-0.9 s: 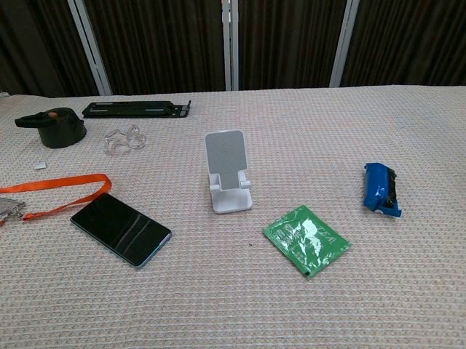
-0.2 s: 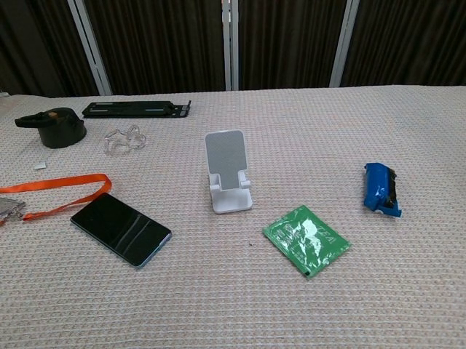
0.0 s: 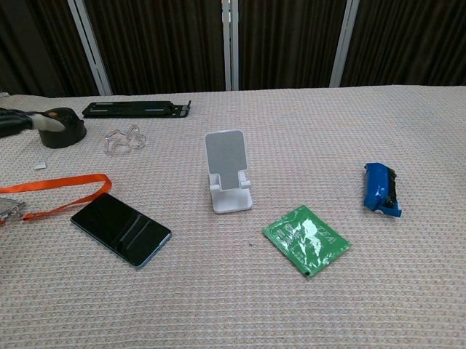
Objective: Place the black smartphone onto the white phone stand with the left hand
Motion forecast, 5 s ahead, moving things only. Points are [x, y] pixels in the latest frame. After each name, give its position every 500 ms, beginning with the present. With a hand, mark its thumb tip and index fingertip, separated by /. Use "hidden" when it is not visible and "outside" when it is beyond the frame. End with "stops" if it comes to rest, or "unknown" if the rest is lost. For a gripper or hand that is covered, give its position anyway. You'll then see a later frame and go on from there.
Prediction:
black smartphone: [121, 230] [121, 230] [121, 230] [120, 223] [110, 169] [158, 98] [203, 113] [213, 126] [221, 136] stops
left robot hand: [0, 182]/[64, 128] [92, 241]/[153, 190] [106, 253]/[161, 211] [110, 250]/[157, 211] [100, 196]/[151, 160] [139, 127]/[196, 114] [184, 143]/[240, 145] [195, 157]/[248, 159] [201, 168]/[255, 171] [199, 164]/[283, 165] [191, 127]/[301, 123]

